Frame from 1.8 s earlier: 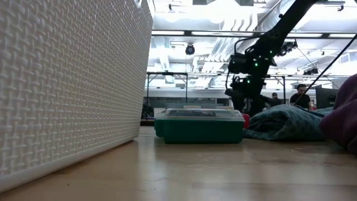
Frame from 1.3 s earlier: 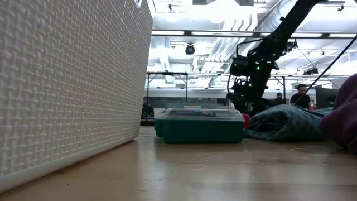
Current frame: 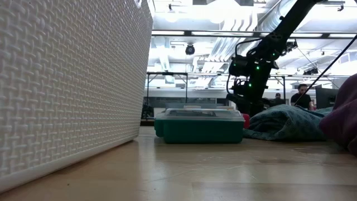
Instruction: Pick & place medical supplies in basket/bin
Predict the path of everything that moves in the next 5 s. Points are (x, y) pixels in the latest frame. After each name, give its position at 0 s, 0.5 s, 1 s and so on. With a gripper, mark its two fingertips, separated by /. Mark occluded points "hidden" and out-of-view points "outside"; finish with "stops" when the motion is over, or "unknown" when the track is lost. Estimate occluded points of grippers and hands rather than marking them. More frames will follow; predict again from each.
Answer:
blue inhaler: hidden (235, 106) (229, 88) (202, 79) (188, 89) (191, 100) (191, 100) hidden hidden hidden hidden
robot's right gripper: (241, 124)/(248, 124) (236, 106)/(242, 107) (228, 88)/(234, 90) (203, 78)/(208, 80) (187, 92)/(192, 93) (196, 103)/(198, 102) (196, 103)/(198, 103) (192, 101)/(195, 101) (191, 100)/(195, 100) (192, 81)/(195, 83) (197, 76)/(200, 78)

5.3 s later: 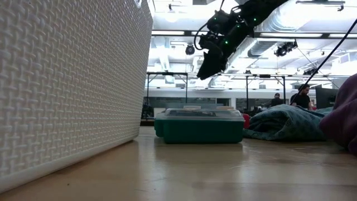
robot's right gripper: (198, 77)/(200, 80) (214, 82)/(211, 86) (221, 86)/(217, 88) (229, 101)/(225, 102) (235, 109)/(232, 110) (234, 109)/(230, 110) (231, 109)/(234, 111) (233, 115)/(237, 114) (238, 128)/(241, 127) stops

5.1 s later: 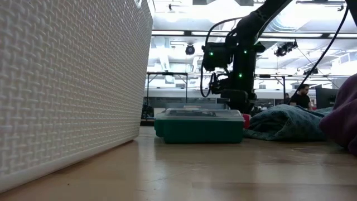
orange pill bottle with white cap: hidden hidden (217, 78) (206, 69) (181, 72) (160, 66) (153, 64) stops
robot's right gripper: (238, 128)/(241, 127) (235, 123)/(238, 122) (215, 78)/(217, 79) (205, 73)/(208, 75) (177, 74)/(181, 76) (151, 65)/(156, 67) (144, 61)/(149, 64) stops

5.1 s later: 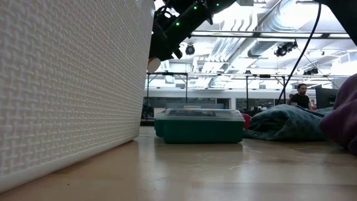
robot's left gripper: (84, 62)/(92, 58) (95, 49)/(100, 44) (121, 36)/(122, 28) (131, 34)/(129, 24) (129, 32)/(125, 21) (132, 36)/(129, 26) (134, 40)/(133, 32) (133, 43)/(131, 33) (137, 50)/(136, 41) (140, 49)/(139, 41) (140, 48)/(139, 42)
robot's right gripper: (143, 60)/(148, 63) (143, 60)/(148, 63) (143, 60)/(148, 63) (144, 62)/(148, 64) (140, 57)/(142, 60) stops

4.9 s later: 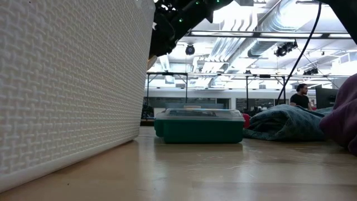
robot's left gripper: (140, 47)/(139, 42) (140, 47)/(139, 42) (140, 48)/(139, 42) (140, 48)/(139, 42) (140, 48)/(139, 42) (140, 48)/(139, 42) (129, 54)/(133, 50) (110, 74)/(116, 71) (101, 87)/(107, 82) (95, 95)/(101, 90) (95, 97)/(103, 91)
robot's right gripper: (140, 56)/(141, 59) (140, 56)/(141, 59) (139, 56)/(141, 59) (140, 57)/(143, 61) (143, 51)/(146, 54) (157, 34)/(159, 39) (163, 36)/(164, 42) stops

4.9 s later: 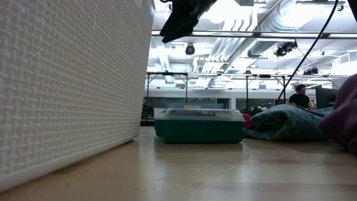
robot's left gripper: (95, 97)/(103, 91) (95, 97)/(103, 91) (123, 69)/(125, 60) (128, 64)/(129, 56) stops
robot's right gripper: (162, 34)/(164, 41) (162, 34)/(164, 41) (163, 35)/(164, 42) (168, 41)/(169, 47) (178, 52)/(179, 57) (178, 60)/(179, 65) (185, 84)/(187, 88) (195, 96)/(197, 100) (207, 102)/(208, 106) (203, 121)/(205, 123) (191, 119)/(193, 122)

